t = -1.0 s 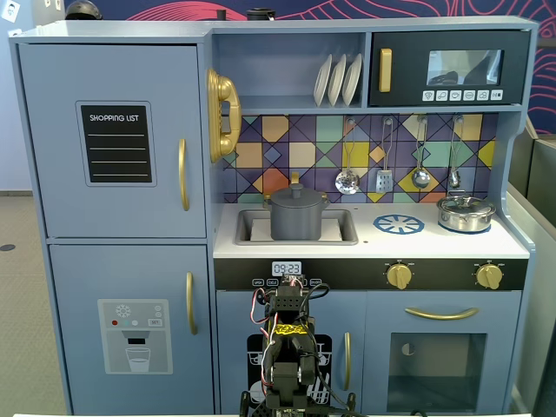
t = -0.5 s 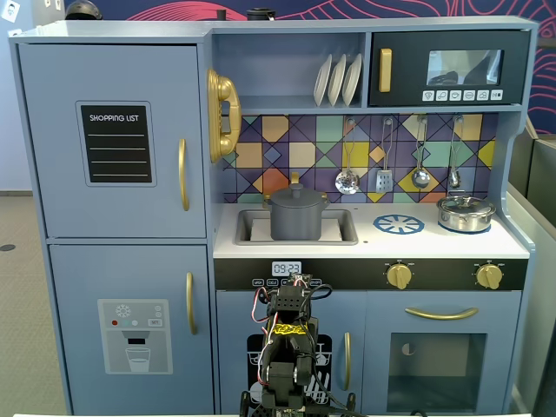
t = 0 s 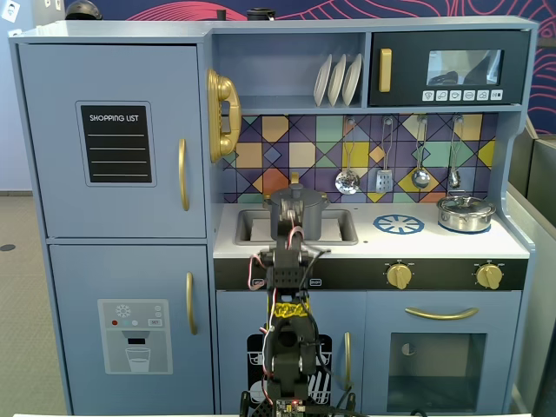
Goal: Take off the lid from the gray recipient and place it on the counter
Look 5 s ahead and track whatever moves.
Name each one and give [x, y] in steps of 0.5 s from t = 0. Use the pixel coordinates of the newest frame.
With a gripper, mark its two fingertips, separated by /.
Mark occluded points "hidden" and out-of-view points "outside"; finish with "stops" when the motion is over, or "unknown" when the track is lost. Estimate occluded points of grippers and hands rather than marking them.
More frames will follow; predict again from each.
gray round pot lid: [296, 196] [296, 196] [296, 196] [296, 196] [296, 196] [303, 188] [338, 182] [383, 203] [392, 225] [393, 231] [393, 231]
black robot gripper: [288, 248]/[295, 248] [279, 199]/[299, 201] [283, 192]/[306, 194] [287, 191]/[305, 192] [289, 190]/[302, 191] [297, 181]/[308, 182] [332, 174]/[343, 176] [377, 194]/[387, 197] [387, 216]/[397, 219] [387, 219]/[399, 222] [383, 211]/[399, 216]

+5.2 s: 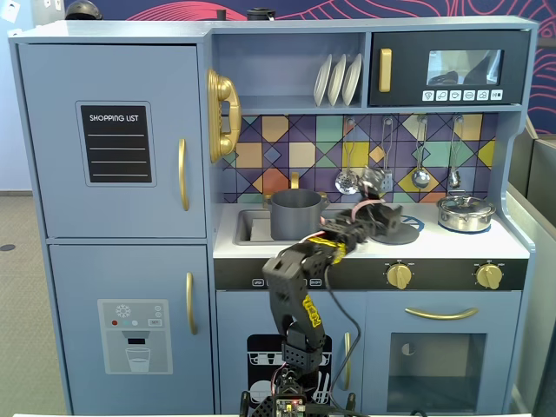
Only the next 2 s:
black robot gripper: [381, 208]/[400, 213] [311, 228]/[321, 231] [288, 297]/[294, 297] [288, 310]/[294, 310] [288, 310]/[295, 310]

